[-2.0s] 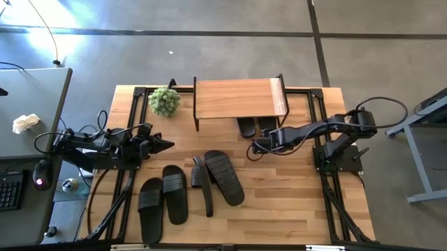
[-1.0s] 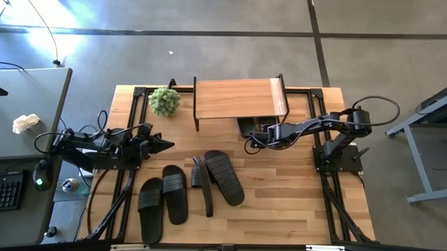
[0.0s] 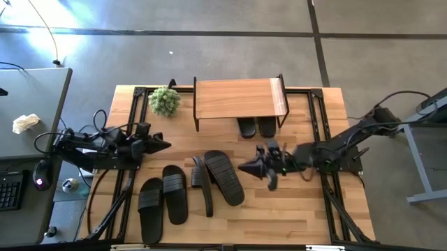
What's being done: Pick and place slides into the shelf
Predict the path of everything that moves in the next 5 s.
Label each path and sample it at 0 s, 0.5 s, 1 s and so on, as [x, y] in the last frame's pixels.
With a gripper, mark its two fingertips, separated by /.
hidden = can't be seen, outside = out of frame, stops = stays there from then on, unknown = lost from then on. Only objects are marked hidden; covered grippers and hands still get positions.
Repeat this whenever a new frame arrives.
black slide sandal: [224, 177] [224, 177] [224, 177] [224, 177] [224, 177] [224, 177] [223, 176] [222, 174] [222, 173] [222, 170] [222, 166]
robot's left gripper: [170, 146]/[170, 146] [161, 140]/[161, 141] [160, 140]/[160, 140] [162, 142]/[162, 142] [165, 148]/[165, 148] [166, 150]/[166, 150] stops
robot's right gripper: [240, 168]/[240, 168] [250, 196]/[250, 196] [264, 214]/[264, 214] [259, 215]/[258, 211] [239, 214]/[239, 206] [237, 206]/[236, 198] [237, 210]/[236, 201] [234, 202]/[233, 194] [235, 205]/[234, 197] [232, 199]/[232, 191] [232, 192]/[232, 192]

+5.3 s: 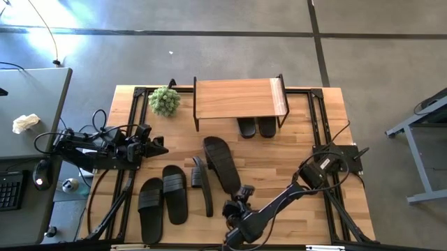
black slide sandal: [221, 165] [220, 165] [220, 165] [220, 165] [220, 164] [222, 164] [223, 163] [229, 171] [241, 193] [252, 215] [253, 219]
robot's right gripper: [233, 194]/[233, 194] [235, 194]/[235, 194] [237, 202]/[239, 194] [238, 198]/[239, 189] [232, 193]/[232, 184] [226, 191]/[226, 181] [226, 182]/[227, 180] [227, 181]/[228, 179] [234, 175]/[236, 174] [256, 201]/[258, 201] [265, 231]/[266, 231]

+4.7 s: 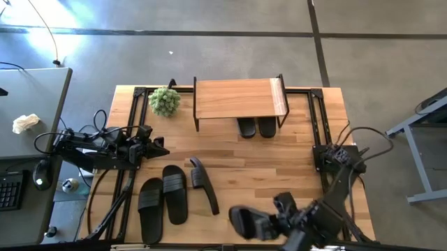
black slide sandal: [257, 224] [251, 216] [245, 208] [240, 201] [238, 199] [235, 198] [235, 197] [238, 199] stops
robot's left gripper: [169, 153]/[169, 153] [169, 153]/[169, 153] [163, 172]/[163, 172] [172, 175]/[172, 175] stops
robot's right gripper: [268, 222]/[270, 222] [258, 227]/[260, 226] [261, 227]/[263, 226] [258, 204]/[260, 203] [262, 207]/[263, 207] [251, 207]/[253, 206] [253, 210]/[257, 209] [260, 213]/[267, 211] [263, 220]/[270, 217] [261, 219]/[273, 214] [277, 217]/[280, 215]

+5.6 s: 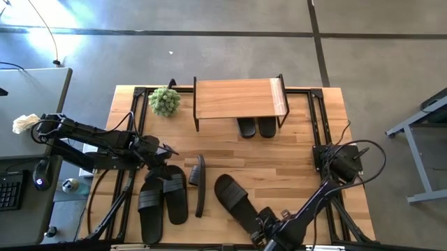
black slide sandal: [198, 183] [198, 183] [198, 183] [198, 183] [198, 183] [198, 183] [199, 183] [198, 181] [196, 180] [204, 181] [212, 178]
robot's left gripper: [172, 180]/[172, 180] [171, 185]/[171, 185] [178, 184]/[177, 185] [184, 188]/[184, 188] [189, 193]/[189, 196] [188, 178]/[189, 191] [192, 171]/[194, 182] [192, 168]/[194, 176] [196, 174]/[196, 174] [203, 171]/[203, 171] [212, 161]/[212, 161]
robot's right gripper: [264, 227]/[264, 227] [260, 227]/[260, 227] [259, 219]/[259, 219] [263, 219]/[263, 219] [264, 218]/[264, 218] [266, 215]/[266, 215] [267, 214]/[267, 214] [266, 213]/[266, 213] [266, 212]/[266, 212] [267, 221]/[267, 221] [258, 217]/[258, 217]

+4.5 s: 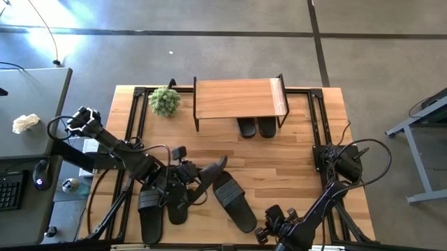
black slide sandal: [204, 181] [212, 178] [219, 176] [216, 177] [213, 178] [213, 178] [214, 179] [214, 179] [215, 180] [219, 181] [241, 184]
robot's left gripper: [203, 171]/[203, 171] [212, 161]/[212, 161] [220, 167]/[220, 167] [218, 162]/[218, 162] [210, 171]/[210, 171] [211, 176]/[211, 176] [212, 175]/[212, 175] [212, 176]/[212, 176] [212, 180]/[212, 181] [203, 185]/[199, 192] [184, 196]/[180, 204]
robot's right gripper: [267, 221]/[267, 221] [258, 217]/[258, 217] [241, 211]/[241, 211] [243, 199]/[243, 199] [269, 178]/[270, 178] [250, 174]/[254, 176] [243, 162]/[248, 167] [232, 166]/[238, 171] [235, 170]/[236, 170] [236, 170]/[236, 170] [261, 169]/[261, 169]

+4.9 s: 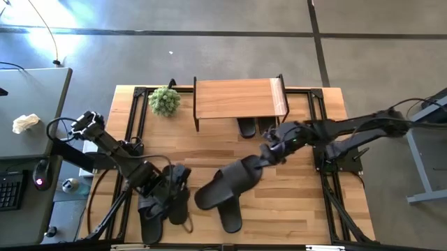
black slide sandal: [230, 182] [286, 192] [275, 193] [264, 194] [256, 195] stops
robot's left gripper: [187, 193]/[183, 201] [186, 197]/[183, 203] [190, 201]/[187, 207] [189, 200]/[187, 206] [191, 200]/[188, 206] [191, 199]/[189, 205] [194, 193]/[193, 199] [198, 192]/[197, 198] [216, 209]/[215, 215] [224, 200]/[223, 209] [225, 190]/[222, 203]
robot's right gripper: [253, 168]/[254, 168] [297, 174]/[298, 174] [283, 172]/[283, 172] [265, 174]/[267, 172] [257, 172]/[261, 167] [253, 170]/[260, 164] [252, 139]/[254, 136] [246, 183]/[247, 181] [262, 191]/[263, 188] [272, 192]/[274, 187] [274, 189]/[276, 184]

